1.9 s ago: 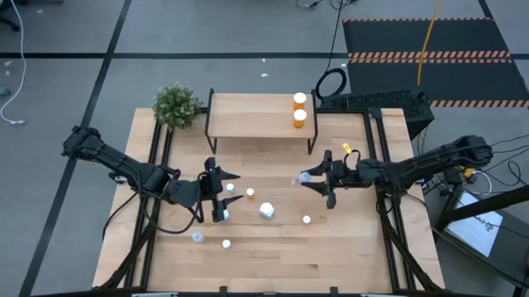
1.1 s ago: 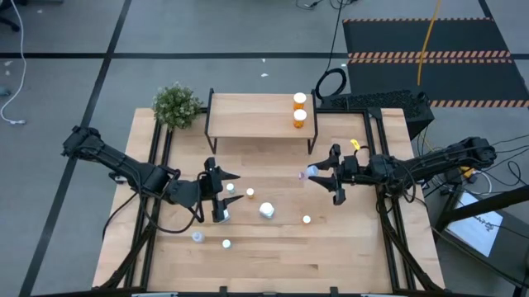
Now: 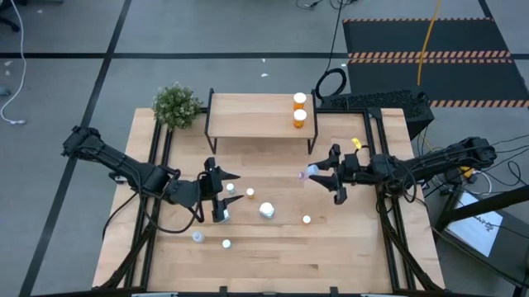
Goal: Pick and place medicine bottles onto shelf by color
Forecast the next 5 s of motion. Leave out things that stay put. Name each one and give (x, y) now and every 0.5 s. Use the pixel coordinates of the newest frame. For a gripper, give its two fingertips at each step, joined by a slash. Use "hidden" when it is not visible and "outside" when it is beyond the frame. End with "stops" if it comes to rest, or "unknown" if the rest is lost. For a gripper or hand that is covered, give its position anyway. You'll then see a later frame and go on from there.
translucent purple medicine bottle: (308, 172) (309, 172) (308, 172) (290, 153) (276, 152) stops
robot's left gripper: (241, 178)/(244, 196) (241, 178)/(244, 196) (246, 174)/(250, 192) (260, 146)/(266, 163) (266, 148)/(269, 169) (273, 145)/(277, 167) (272, 147)/(276, 162) (273, 152)/(275, 162) (273, 153)/(275, 162) (273, 155)/(274, 164) (274, 148)/(277, 165)
robot's right gripper: (310, 175)/(309, 166) (310, 174)/(309, 165) (309, 174)/(309, 165) (289, 157)/(291, 149) (275, 155)/(277, 146) (275, 158)/(276, 149) stops

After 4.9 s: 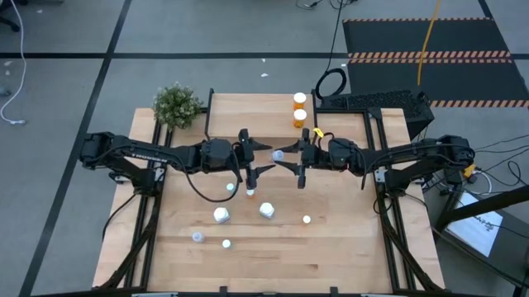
translucent purple medicine bottle: (276, 156) (277, 155) (277, 155) (277, 151) (275, 134) (270, 115) (283, 107) (285, 101) (284, 101) (281, 96) (277, 91)
robot's left gripper: (272, 149)/(275, 166) (277, 149)/(279, 162) (277, 151)/(279, 162) (278, 149)/(280, 160) (277, 129)/(280, 140) (273, 111)/(276, 121) (284, 105)/(288, 113) (284, 98)/(290, 105) (284, 99)/(290, 107) (276, 89)/(283, 96) (275, 87)/(282, 94)
robot's right gripper: (275, 160)/(276, 151) (275, 160)/(276, 150) (275, 160)/(276, 150) (285, 160)/(287, 143) (303, 157)/(305, 139) (303, 157)/(305, 139) (303, 149)/(308, 132) (306, 142)/(313, 126) (305, 125)/(314, 110) (282, 97)/(290, 83) (277, 95)/(282, 82)

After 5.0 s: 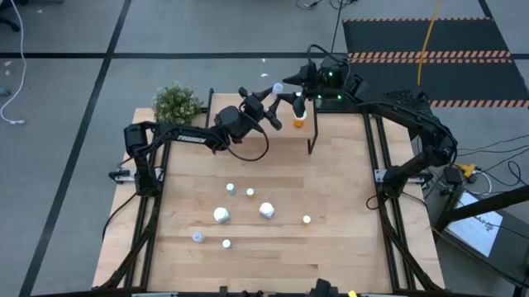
robot's left gripper: (275, 87)/(282, 94) (275, 88)/(282, 95) (275, 88)/(282, 95) (275, 88)/(282, 94) (275, 89)/(282, 95) (276, 89)/(283, 95) (276, 89)/(283, 96) (271, 90)/(285, 103) (259, 105)/(270, 119) (261, 124)/(268, 135) (262, 124)/(268, 136)
robot's right gripper: (277, 95)/(282, 82) (277, 93)/(280, 85) (275, 91)/(277, 83) (275, 93)/(279, 81) (276, 90)/(278, 85) (274, 93)/(278, 84) (275, 92)/(277, 85) (277, 89)/(280, 83) (274, 84)/(278, 77) (271, 88)/(275, 82) (272, 91)/(275, 85)

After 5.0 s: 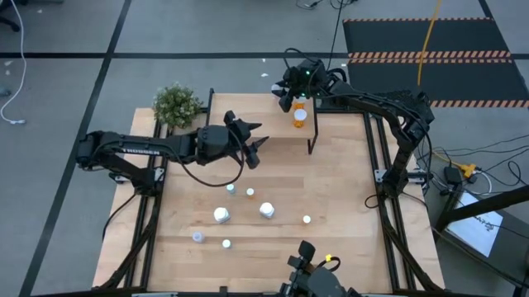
robot's right gripper: (272, 91)/(275, 85) (274, 93)/(277, 87) (272, 95)/(276, 89) (272, 95)/(276, 90) (273, 96)/(276, 90) (272, 96)/(275, 91) (274, 98)/(278, 92) (273, 99)/(277, 93) (273, 97)/(278, 89) (295, 97)/(300, 89) (311, 103)/(313, 100)

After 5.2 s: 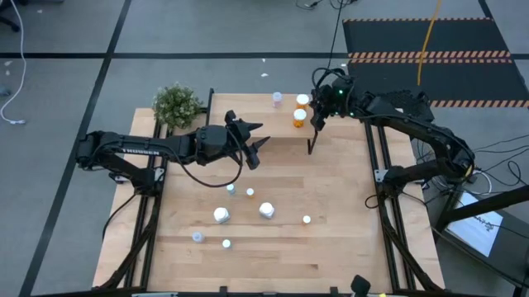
robot's left gripper: (263, 125)/(270, 137) (263, 125)/(270, 137) (263, 125)/(270, 137) (264, 134)/(269, 147) (262, 175)/(263, 189) (234, 218)/(233, 233) (209, 229)/(209, 243) (196, 238)/(197, 251) (195, 232)/(198, 251) (193, 234)/(197, 252) (193, 231)/(198, 248)
robot's right gripper: (309, 104)/(309, 103) (304, 102)/(304, 102) (305, 101)/(305, 101) (315, 116)/(315, 116) (310, 158)/(310, 158) (306, 182)/(306, 182) stops

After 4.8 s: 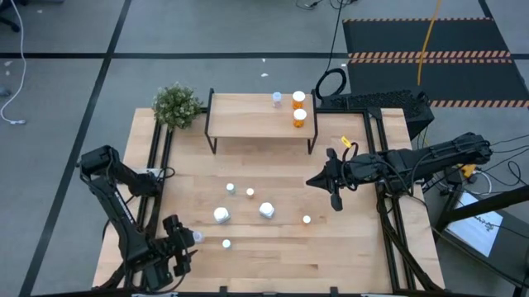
translucent purple medicine bottle: (198, 237) (198, 237) (198, 237) (199, 237) (199, 238) (200, 236) (208, 221) (215, 206) (223, 187) (231, 165) (240, 139)
robot's left gripper: (192, 232)/(197, 249) (195, 230)/(200, 246) (198, 227)/(202, 243) (201, 230)/(204, 244) (201, 233)/(203, 242) (201, 234)/(202, 243) (206, 224)/(206, 233) (218, 204)/(218, 213) (228, 182)/(229, 192) (234, 159)/(236, 169) (242, 134)/(245, 144)
robot's right gripper: (306, 183)/(306, 183) (306, 183)/(306, 183) (306, 183)/(306, 183) (306, 183)/(306, 183) (306, 183)/(306, 183) (306, 183)/(306, 183) (306, 183)/(306, 183) (306, 180)/(306, 180) (303, 173)/(303, 173) (303, 171)/(303, 171) (302, 158)/(302, 158)

